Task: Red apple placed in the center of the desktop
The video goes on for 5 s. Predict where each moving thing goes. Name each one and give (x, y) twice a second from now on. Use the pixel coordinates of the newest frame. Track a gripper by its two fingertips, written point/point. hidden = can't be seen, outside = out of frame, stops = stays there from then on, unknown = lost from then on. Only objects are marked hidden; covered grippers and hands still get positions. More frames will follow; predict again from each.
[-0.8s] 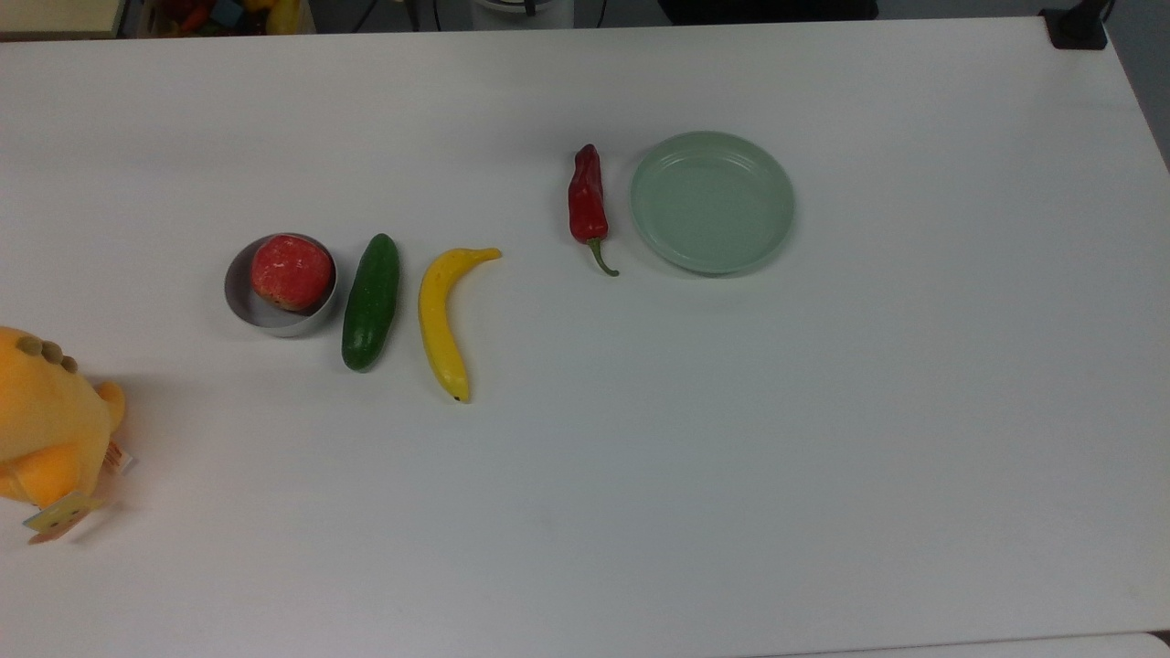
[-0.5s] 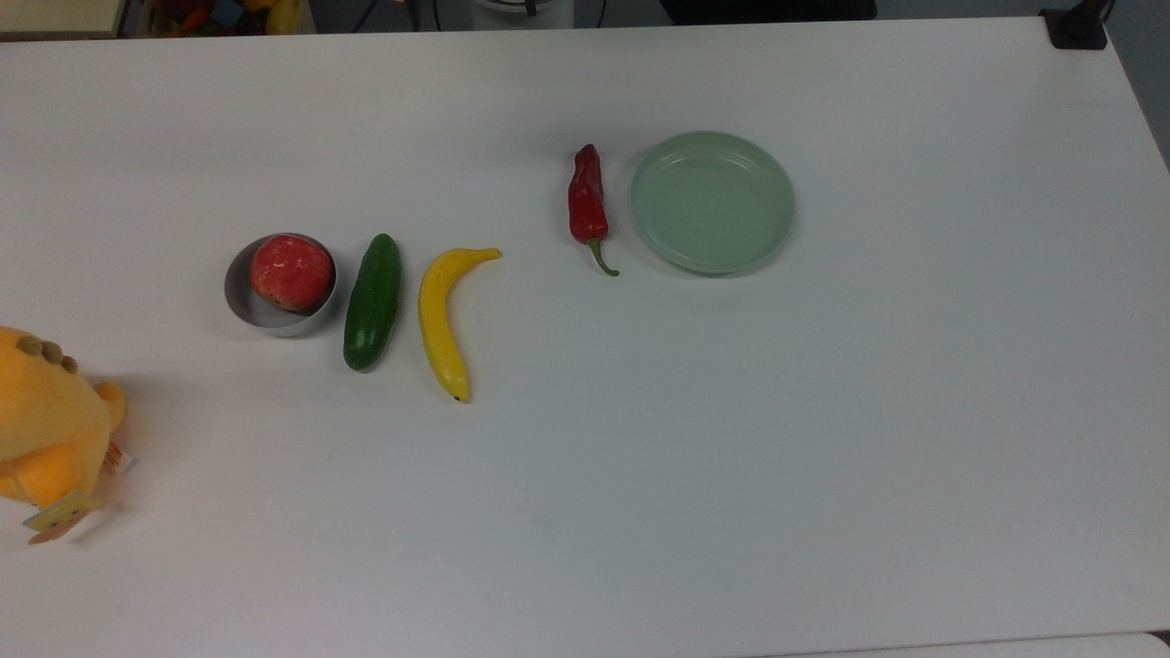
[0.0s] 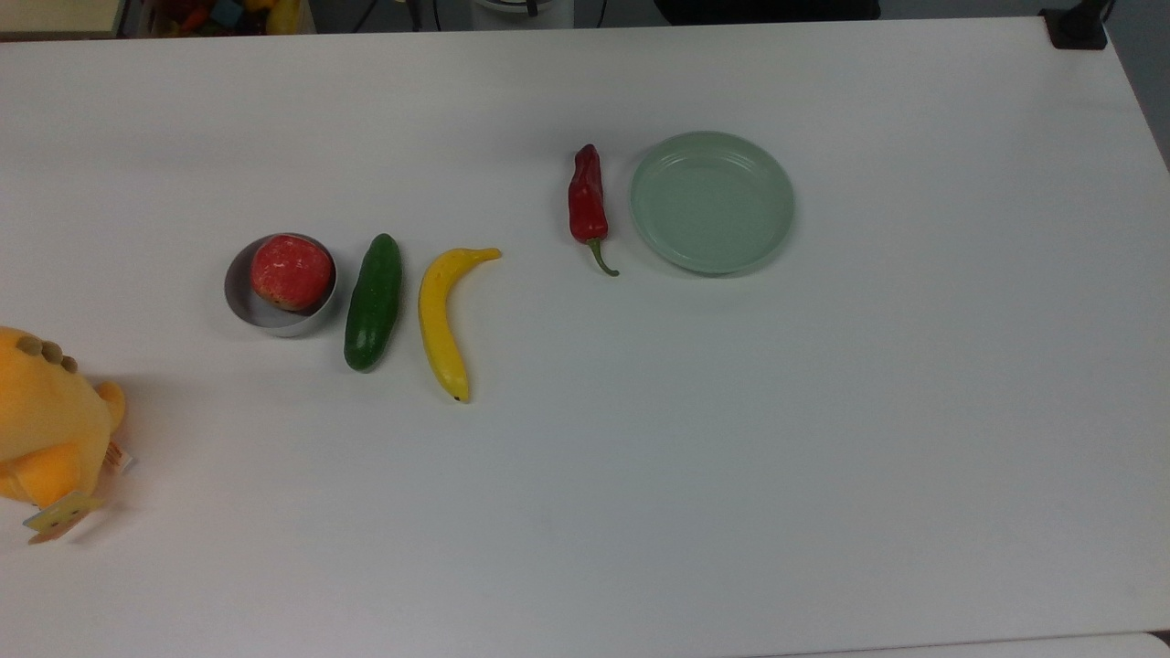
red apple: (291, 272) (291, 272) (291, 272) (291, 272) (291, 272) (291, 272) (291, 272) (291, 275) (286, 275) (273, 267) (314, 183)
gripper: (423, 23)/(526, 13) (423, 41)/(523, 32) (339, 109)/(439, 105) (237, 154)/(332, 156) (217, 208)/(303, 216) (230, 234)/(314, 239) (240, 248)/(323, 251) (255, 264)/(326, 266) (257, 265)/(322, 267) (242, 256)/(309, 258) (248, 175)/(319, 176)

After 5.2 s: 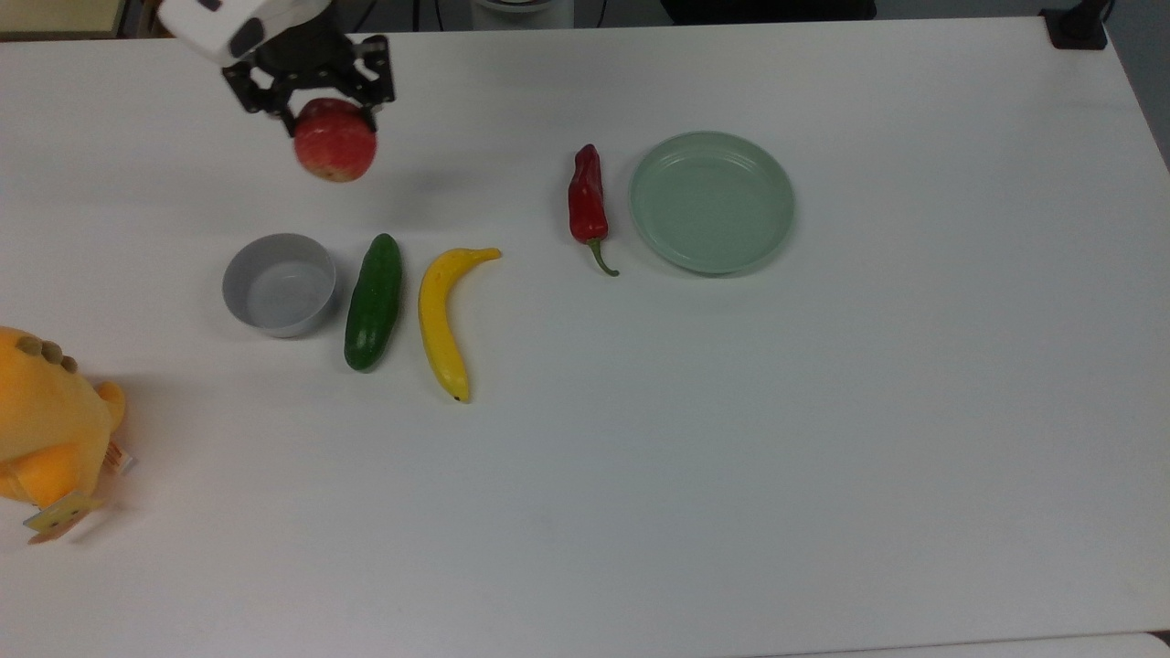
red apple: (335, 141) (436, 102) (472, 160) (475, 179) (475, 184) stops
gripper: (298, 133)/(368, 128) (408, 103)/(470, 88) (442, 160)/(498, 156) (449, 178)/(504, 180) (448, 178)/(505, 181) (441, 183)/(512, 186) (438, 184)/(509, 187) (418, 147)/(497, 150) (388, 55)/(478, 57) outside outside

